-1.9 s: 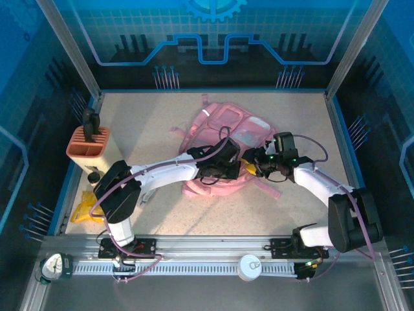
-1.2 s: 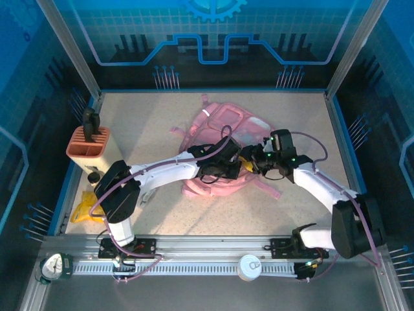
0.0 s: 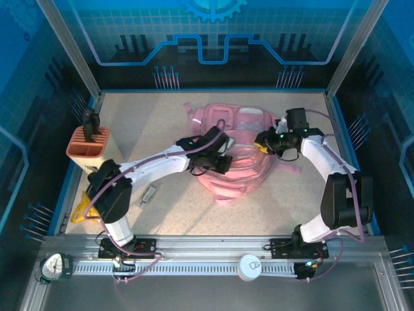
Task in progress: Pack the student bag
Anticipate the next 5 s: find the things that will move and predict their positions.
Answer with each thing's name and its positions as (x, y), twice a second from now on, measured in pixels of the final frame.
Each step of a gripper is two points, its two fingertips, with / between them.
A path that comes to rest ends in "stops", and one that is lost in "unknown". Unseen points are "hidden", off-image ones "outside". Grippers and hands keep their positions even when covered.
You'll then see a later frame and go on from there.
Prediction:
small gray stapler: (148, 195) (148, 195) (148, 195) (148, 195) (148, 195) (148, 195) (148, 195) (148, 195) (150, 195) (166, 192) (177, 188)
robot's left gripper: (227, 167)/(227, 167) (238, 171)/(238, 172) (237, 171)/(237, 171) (215, 170)/(215, 170) (207, 157)/(208, 157) (200, 151)/(203, 151) (172, 160)/(186, 160) (141, 191)/(159, 182) (144, 198)/(162, 187) (168, 195)/(185, 184) (168, 180)/(188, 169)
robot's right gripper: (254, 143)/(257, 146) (257, 153)/(263, 160) (243, 160)/(246, 165) (252, 159)/(253, 160) (251, 157)/(252, 158) (244, 154)/(247, 158) (236, 165)/(249, 168) (204, 190)/(222, 184) (201, 187)/(221, 180) (206, 177)/(227, 172) (207, 183)/(228, 177)

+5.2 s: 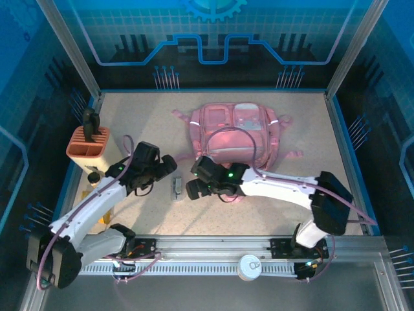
small gray stapler: (177, 189) hidden hidden hidden hidden hidden hidden hidden (257, 169) stops
robot's left gripper: (152, 178)/(172, 166) (138, 188)/(157, 174) (135, 193)/(154, 178) (135, 193)/(154, 178) (136, 193)/(155, 178) (136, 184)/(156, 170) (168, 163)/(190, 161) (202, 154)/(220, 168) (215, 148)/(226, 163) (220, 146)/(227, 156) (224, 149)/(225, 149)
robot's right gripper: (193, 189)/(215, 182) (170, 197)/(192, 188) (173, 196)/(191, 188) (181, 199)/(195, 193) (182, 199)/(191, 194) (187, 193)/(195, 189) (220, 179)/(229, 176) (253, 184)/(263, 184) (255, 186)/(264, 186) (255, 185)/(263, 185) (252, 185)/(261, 186)

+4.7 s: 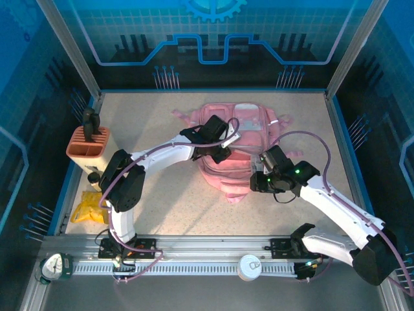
pink backpack: (234, 147) (233, 149) (228, 155) (228, 155) (228, 155) (228, 155) (228, 155) (228, 155) (228, 155) (230, 154) (237, 155)
robot's left gripper: (223, 149)/(226, 153) (224, 146)/(224, 147) (229, 155)/(230, 155) (229, 154)/(229, 154) (229, 154)/(230, 153) (226, 156)/(233, 155) (201, 156)/(214, 148) (202, 159)/(212, 151) (209, 167)/(216, 160) (213, 163)/(213, 163) (224, 165)/(225, 165)
robot's right gripper: (254, 184)/(262, 185) (253, 184)/(262, 185) (246, 169)/(256, 171) (238, 163)/(250, 167) (233, 163)/(238, 166) (236, 164)/(245, 168) (244, 174)/(257, 178) (241, 171)/(250, 174) (240, 158)/(247, 160) (239, 172)/(251, 174) (222, 180)/(230, 182)

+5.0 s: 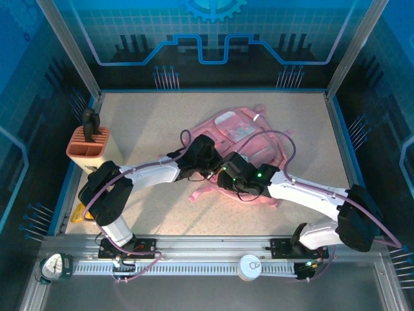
pink backpack: (237, 155) (238, 155) (238, 155) (238, 155) (238, 155) (237, 156) (236, 156) (233, 156) (228, 157) (227, 157) (223, 158)
robot's left gripper: (224, 165)/(225, 165) (226, 165)/(226, 165) (226, 165)/(226, 165) (226, 165)/(226, 165) (225, 165)/(225, 165) (222, 166)/(222, 165) (219, 165)/(219, 164) (213, 160)/(213, 160) (199, 149)/(204, 146) (201, 172)/(209, 164) (203, 167)/(203, 167)
robot's right gripper: (222, 180)/(230, 182) (223, 178)/(232, 181) (228, 180)/(233, 181) (229, 180)/(233, 181) (235, 183)/(235, 183) (244, 186)/(244, 186) (239, 184)/(243, 183) (245, 179)/(245, 179) (224, 181)/(225, 181) (223, 181)/(223, 181) (228, 178)/(228, 178)

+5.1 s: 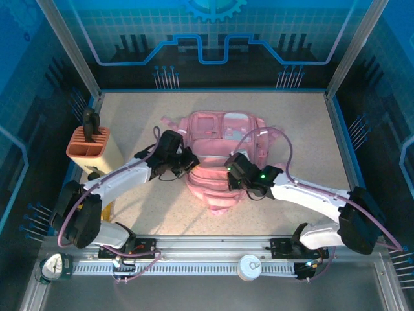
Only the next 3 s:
pink backpack: (223, 159) (217, 155) (217, 152) (217, 150) stops
robot's left gripper: (197, 163)/(198, 163) (189, 153)/(189, 153) (188, 148)/(188, 148) (164, 145)/(182, 140) (122, 159)/(145, 154) (135, 148)/(156, 148) (135, 144)/(157, 144)
robot's right gripper: (235, 176)/(235, 176) (244, 166)/(245, 166) (243, 156)/(243, 156) (255, 147)/(272, 147) (278, 152)/(301, 155) (265, 150)/(287, 147) (266, 147)/(288, 144)

